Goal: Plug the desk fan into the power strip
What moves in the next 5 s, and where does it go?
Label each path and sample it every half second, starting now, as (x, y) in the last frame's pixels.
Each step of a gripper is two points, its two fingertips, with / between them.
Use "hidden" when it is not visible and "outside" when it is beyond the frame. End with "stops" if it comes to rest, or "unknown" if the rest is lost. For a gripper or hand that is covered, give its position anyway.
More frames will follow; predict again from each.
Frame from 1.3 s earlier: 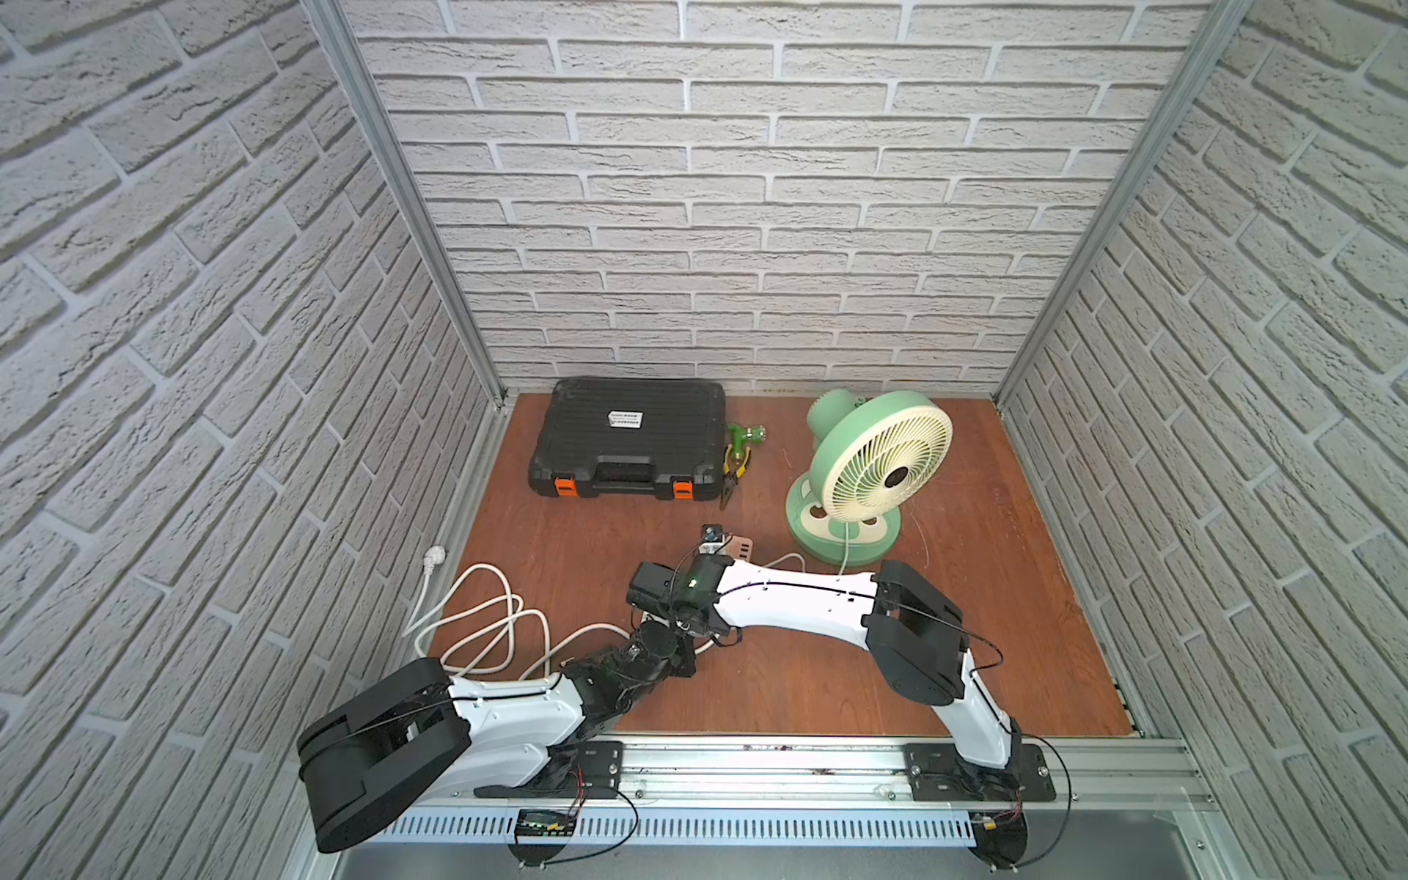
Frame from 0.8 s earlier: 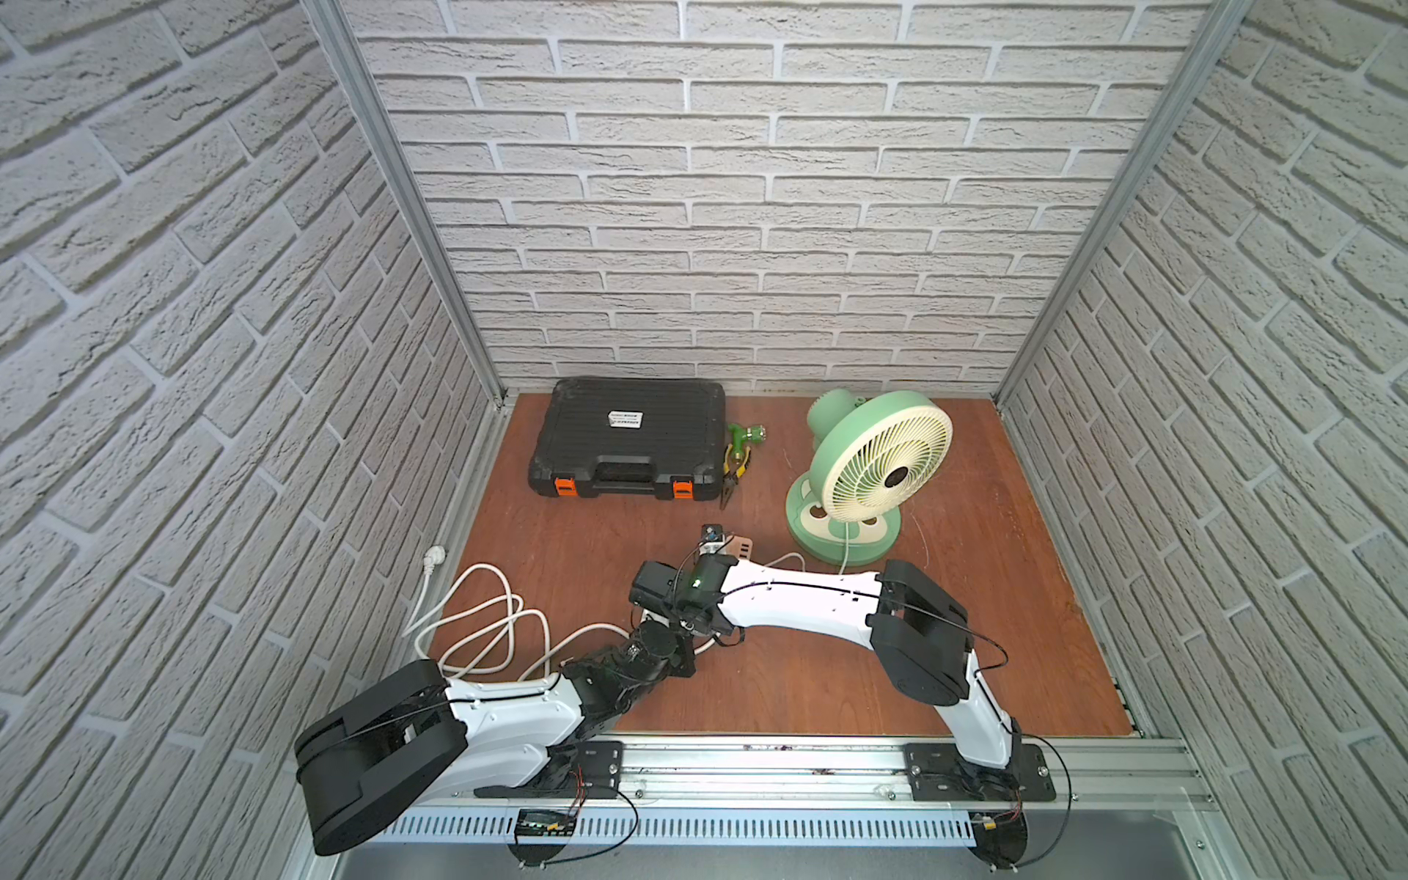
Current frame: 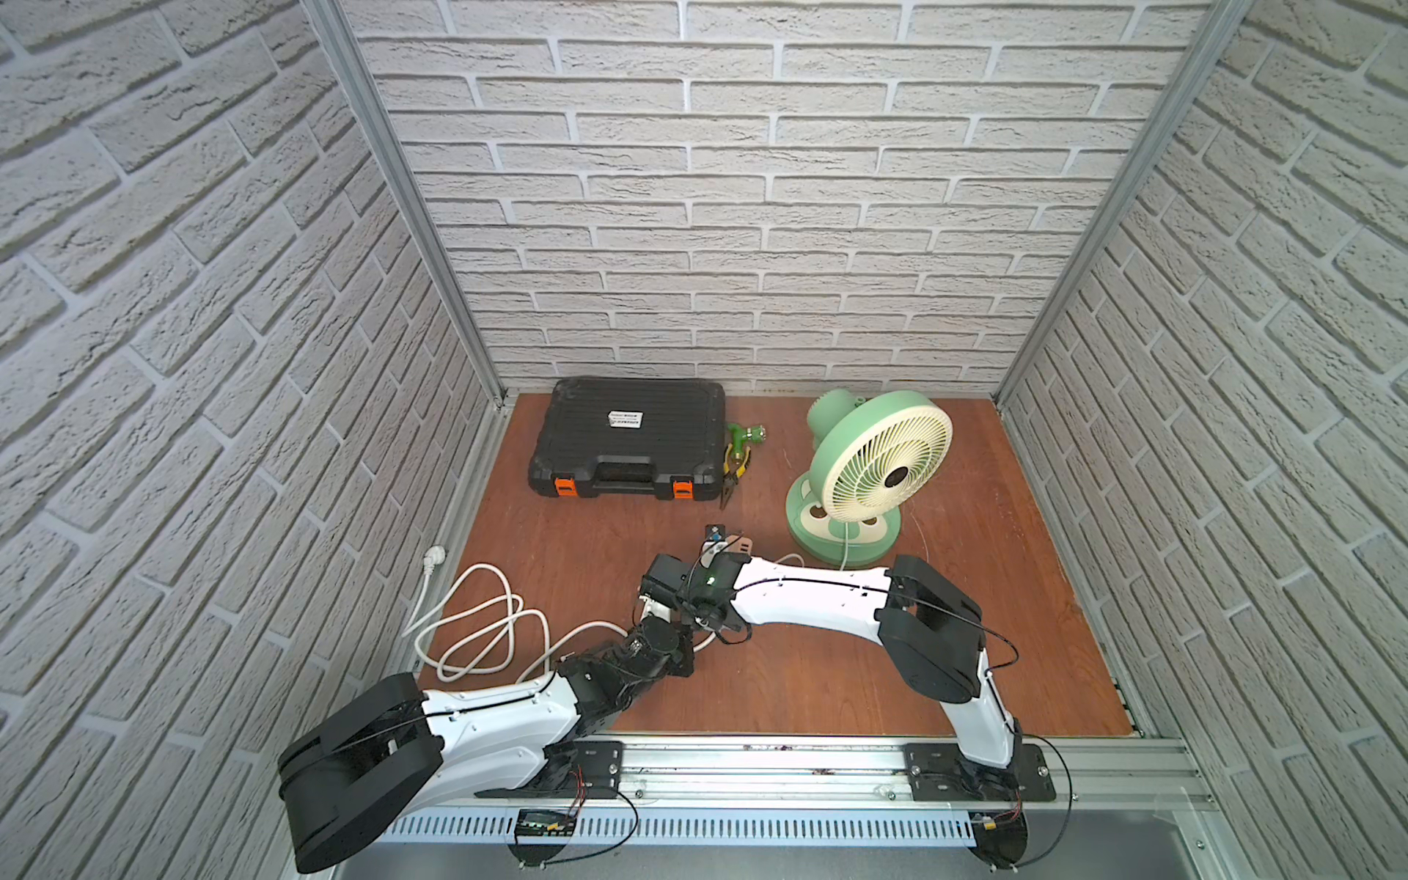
robot's left gripper: (691, 626)/(691, 626) (690, 628)/(690, 628) (696, 610)/(696, 610) (692, 593)/(692, 593) (670, 578)/(698, 575) (594, 540)/(649, 521) (592, 539)/(646, 520) (663, 546)/(714, 541) (549, 469)/(604, 454) (527, 518)/(580, 506) (543, 516)/(594, 511)
robot's right gripper: (710, 599)/(726, 599) (697, 603)/(731, 602) (712, 625)/(749, 618) (777, 597)/(815, 590) (868, 569)/(912, 578) (914, 548)/(959, 575) (918, 564)/(954, 586) (907, 567)/(946, 590) (957, 525)/(1012, 557) (927, 519)/(982, 531) (907, 505)/(960, 510)

